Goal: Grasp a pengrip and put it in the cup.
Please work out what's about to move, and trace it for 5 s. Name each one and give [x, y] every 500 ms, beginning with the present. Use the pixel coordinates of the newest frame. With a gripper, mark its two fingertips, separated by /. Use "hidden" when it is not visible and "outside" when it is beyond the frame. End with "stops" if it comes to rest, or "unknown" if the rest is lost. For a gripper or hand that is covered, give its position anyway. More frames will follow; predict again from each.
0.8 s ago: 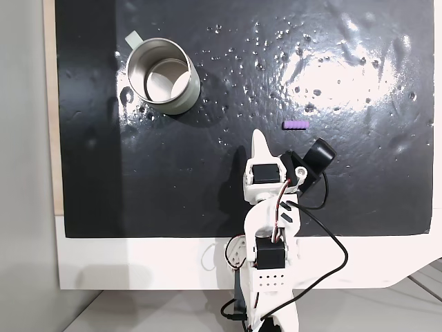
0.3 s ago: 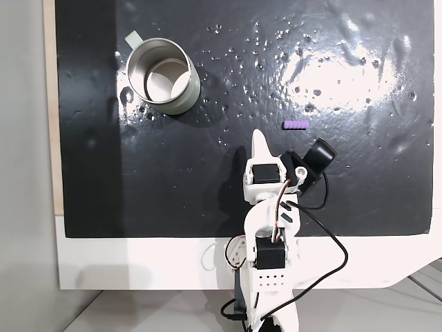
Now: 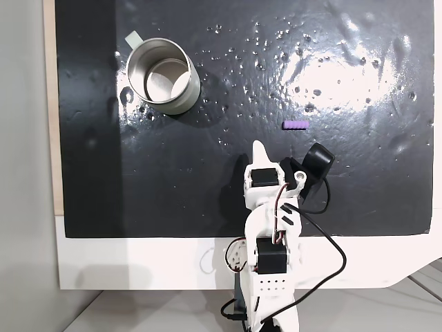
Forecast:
gripper: [263, 144]/[263, 144] [292, 149]/[292, 148] [309, 141]/[312, 115] [310, 130]/[312, 104] [305, 132]/[306, 109] [301, 134]/[301, 114] [301, 129]/[301, 128] [304, 127]/[304, 126] [287, 121]/[287, 120] [222, 68]/[222, 66] [165, 71]/[164, 70]

